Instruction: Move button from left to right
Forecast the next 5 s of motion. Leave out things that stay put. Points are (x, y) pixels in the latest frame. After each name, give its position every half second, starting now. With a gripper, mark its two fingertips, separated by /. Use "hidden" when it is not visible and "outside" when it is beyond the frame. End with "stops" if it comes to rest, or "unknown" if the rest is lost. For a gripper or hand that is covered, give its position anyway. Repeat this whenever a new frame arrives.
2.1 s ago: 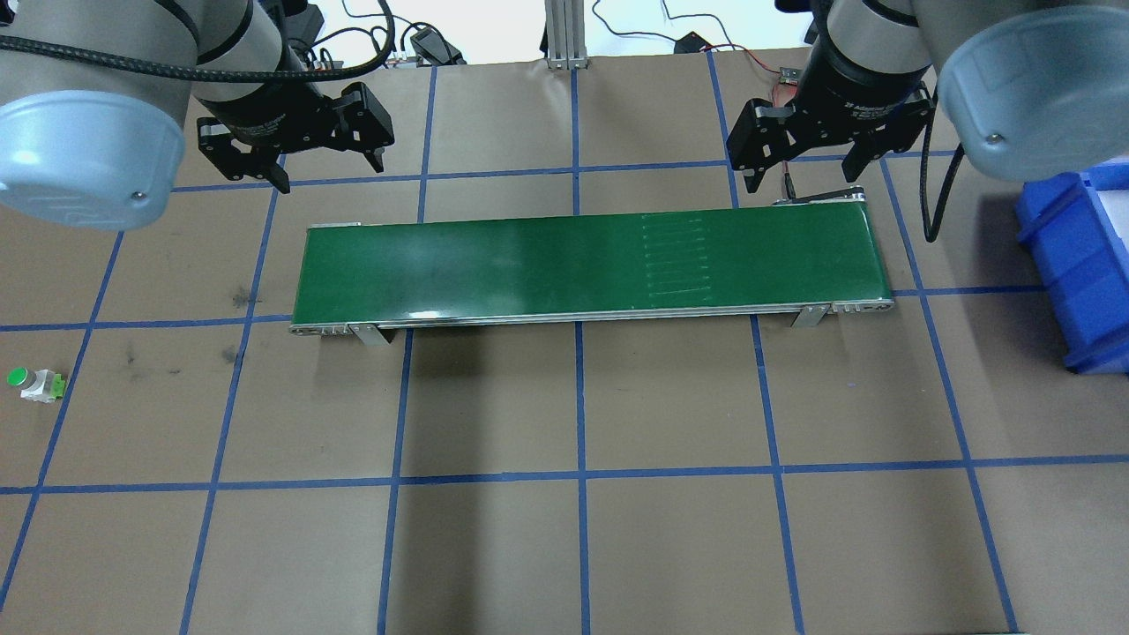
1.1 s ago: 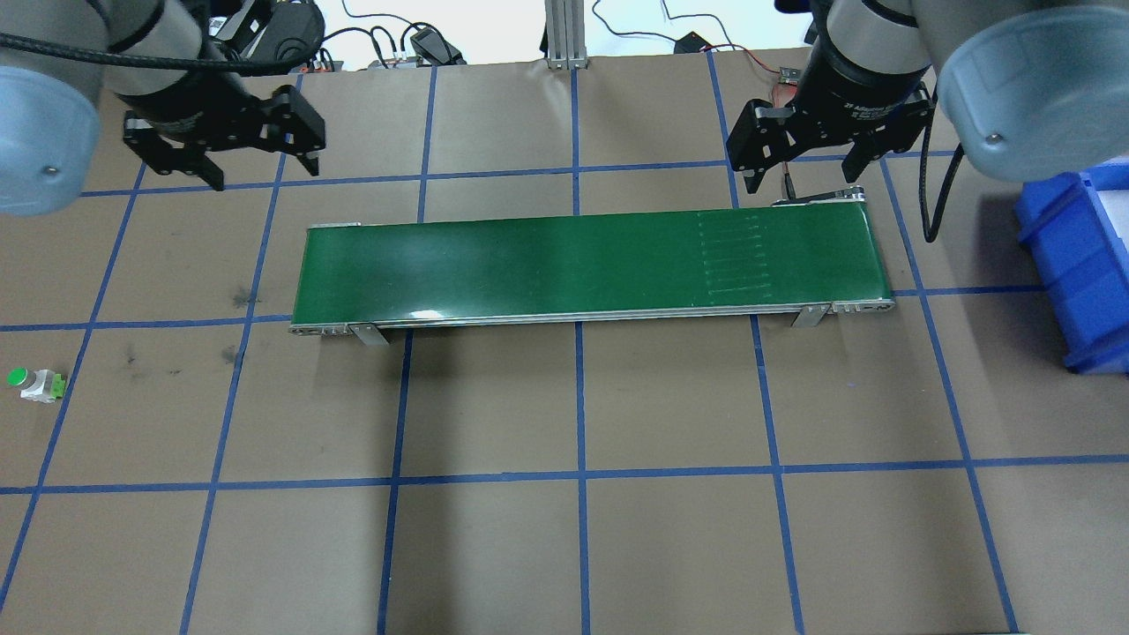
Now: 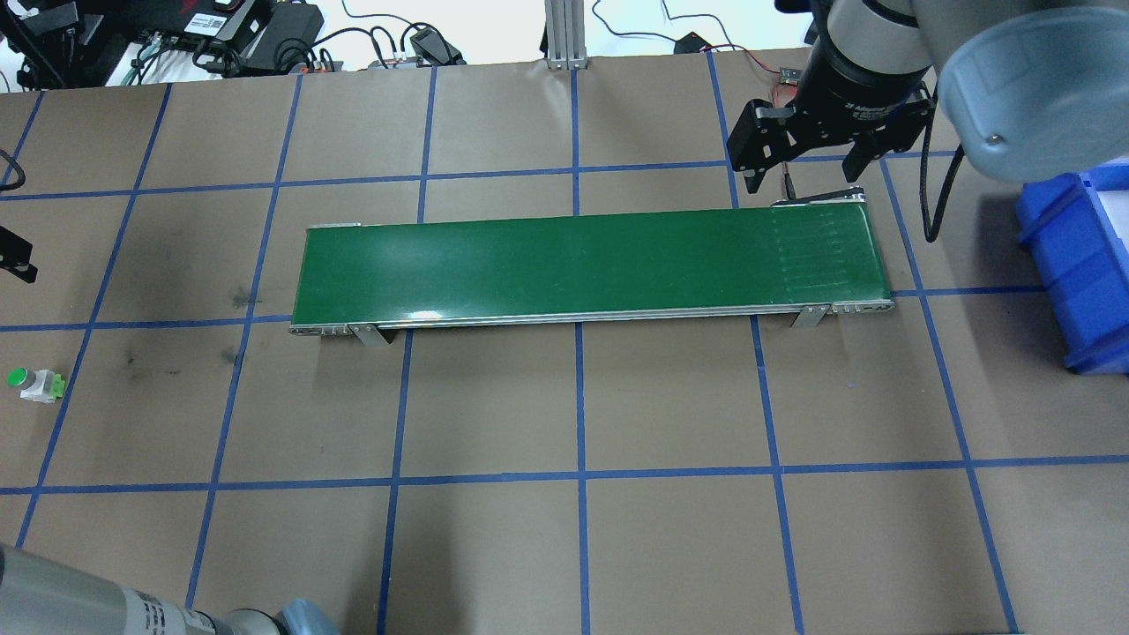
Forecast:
green push button with white body: (37, 383) (37, 383) (37, 383) (37, 383) (32, 376) (26, 348) (151, 274) (282, 256) (345, 263) (374, 265) (386, 264)
left gripper: (0, 295)/(32, 280) (0, 365)/(67, 358) (9, 386)/(72, 377) (16, 398)/(61, 390) (16, 394)/(48, 385) (8, 367)/(40, 360) (142, 293)/(173, 286) (276, 271)/(305, 265) (334, 272)/(371, 262) (357, 263)/(409, 243) (364, 239)/(425, 206)

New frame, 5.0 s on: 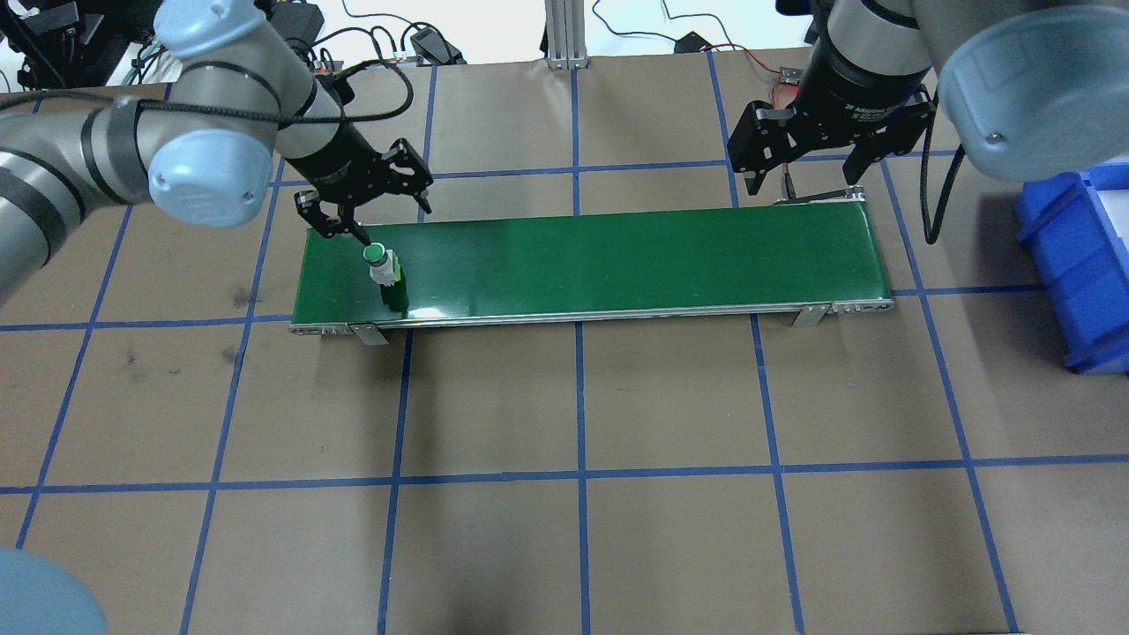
green push button with white body: (383, 265) (436, 263) (466, 261) (488, 260) (526, 258) (561, 256) (589, 256) (630, 254) (666, 252) (693, 252) (715, 250)
left gripper: (367, 243)/(427, 210) (317, 178)/(404, 152) (300, 166)/(392, 148) (299, 164)/(391, 147) (297, 161)/(389, 145) stops
right gripper: (753, 194)/(850, 183) (752, 192)/(849, 182) (767, 183)/(864, 176) (773, 180)/(864, 175) (759, 180)/(841, 181) (724, 186)/(796, 193) (699, 195)/(766, 208) (688, 213)/(752, 230) (686, 219)/(749, 238) (687, 222)/(749, 242) (691, 227)/(752, 245)

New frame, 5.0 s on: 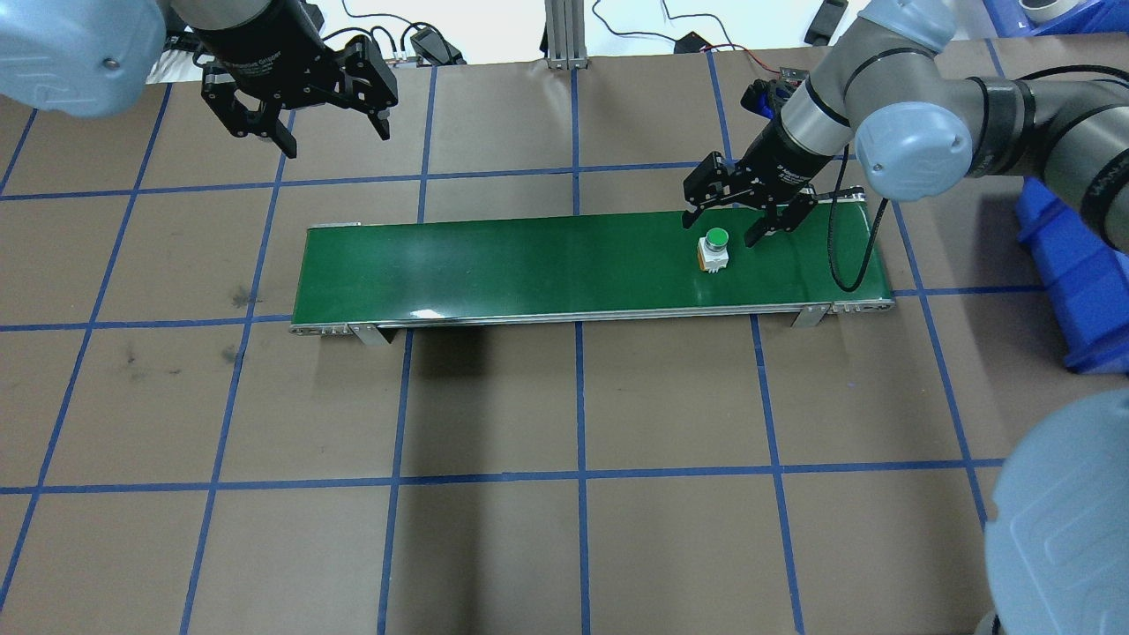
green push button with white body: (713, 250) (753, 250) (777, 248) (863, 194) (1060, 149) hidden hidden hidden hidden hidden hidden
right gripper: (688, 226)/(750, 245) (737, 249)/(774, 238) (763, 248)/(795, 237) (844, 194)/(882, 182) (1041, 147)/(1078, 138) outside outside outside outside outside outside

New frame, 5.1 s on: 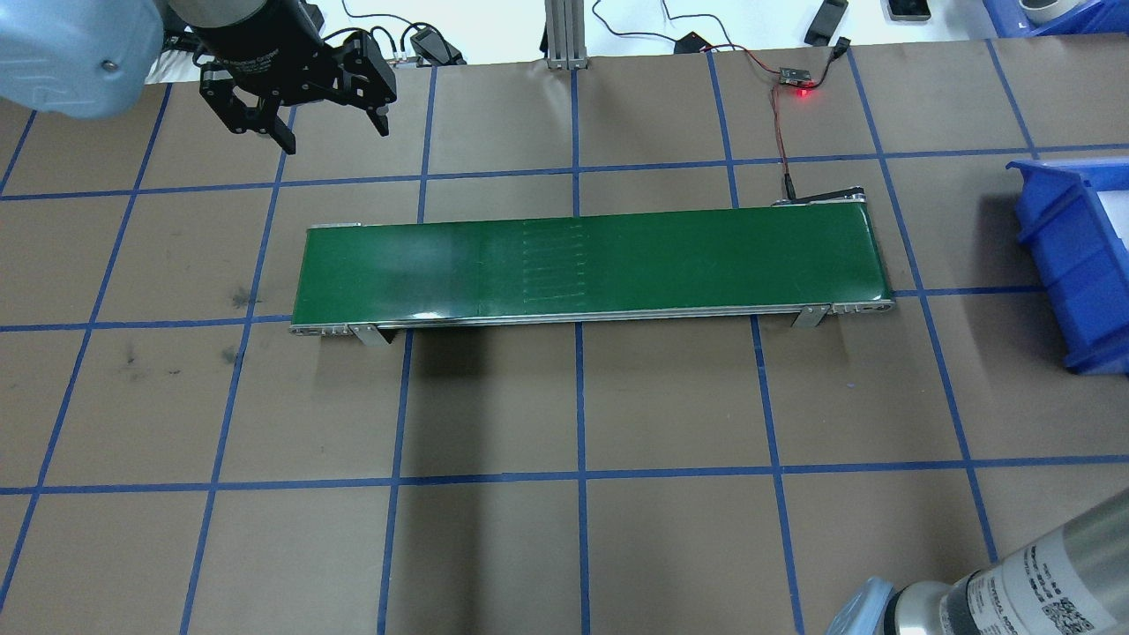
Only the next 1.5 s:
right gripper: outside outside (990, 150)/(1084, 147) (794, 162)/(891, 161)

